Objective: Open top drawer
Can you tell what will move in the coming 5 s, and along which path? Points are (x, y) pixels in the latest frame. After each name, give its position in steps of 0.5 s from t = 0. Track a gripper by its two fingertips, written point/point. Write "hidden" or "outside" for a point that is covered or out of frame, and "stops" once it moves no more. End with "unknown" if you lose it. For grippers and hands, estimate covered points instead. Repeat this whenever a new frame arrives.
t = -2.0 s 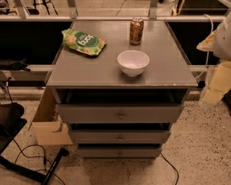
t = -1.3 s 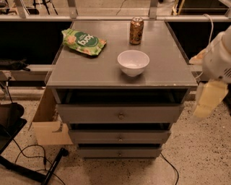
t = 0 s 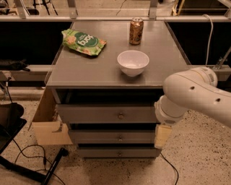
grey wooden drawer: (120, 106) (120, 106) (120, 106) (120, 106) (120, 106) (120, 106) (120, 107) (120, 108) (120, 109) (120, 110) (121, 111)
robot gripper: (158, 148)/(154, 106) (152, 143)/(149, 103) (147, 137)/(143, 101) (143, 133)/(141, 104) (143, 130)/(142, 107) (146, 127)/(144, 110) (148, 124)/(146, 114) (149, 124)/(147, 114) (149, 124)/(148, 115) (150, 123)/(148, 115) (151, 123)/(149, 116)

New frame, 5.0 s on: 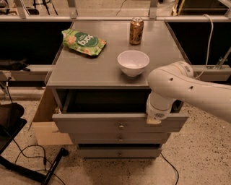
grey wooden drawer: (121, 111) (121, 112) (121, 114) (121, 115) (121, 116) (121, 117) (121, 118) (121, 118) (121, 118) (121, 119) (121, 121)
robot gripper: (151, 123)/(149, 116) (152, 125)/(150, 117) (153, 127)/(151, 119) (155, 129)/(152, 121) (156, 132)/(154, 123) (156, 134)/(154, 125) (156, 135)/(154, 125) (158, 149)/(154, 116) (159, 154)/(153, 113) (159, 157)/(153, 119) (157, 162)/(153, 132)

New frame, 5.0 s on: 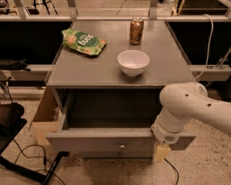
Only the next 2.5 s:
grey wooden drawer: (121, 121) (121, 128) (121, 131) stops
robot gripper: (157, 162)/(153, 132) (157, 160)/(153, 144) (158, 163)/(153, 148) (159, 166)/(154, 150) (162, 175)/(154, 147) (166, 184)/(154, 144)

